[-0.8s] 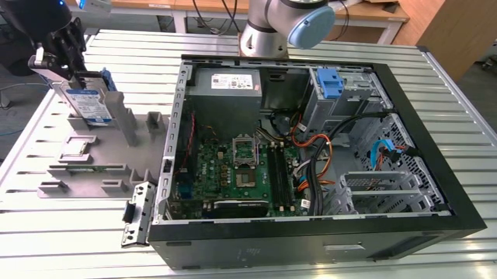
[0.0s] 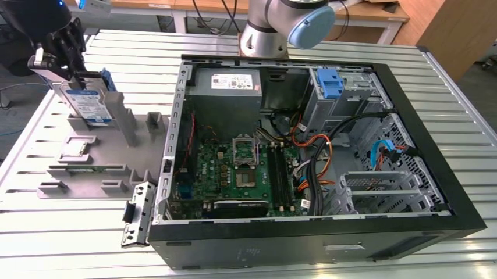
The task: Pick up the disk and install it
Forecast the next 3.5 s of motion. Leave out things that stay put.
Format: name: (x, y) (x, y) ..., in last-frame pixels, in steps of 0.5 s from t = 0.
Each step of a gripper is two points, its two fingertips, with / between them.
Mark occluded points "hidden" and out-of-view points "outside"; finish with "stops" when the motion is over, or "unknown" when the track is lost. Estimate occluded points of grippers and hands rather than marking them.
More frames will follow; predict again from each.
hard disk in blue caddy: (89, 99) (89, 99) (89, 99) (89, 99) (88, 98) (86, 95) (85, 93) (83, 91)
gripper: (83, 87)/(79, 97) (83, 87)/(78, 97) (83, 87)/(78, 96) (83, 87)/(78, 96) (82, 86)/(78, 96) (81, 84)/(77, 94) (80, 82)/(75, 91) (78, 78)/(73, 88)

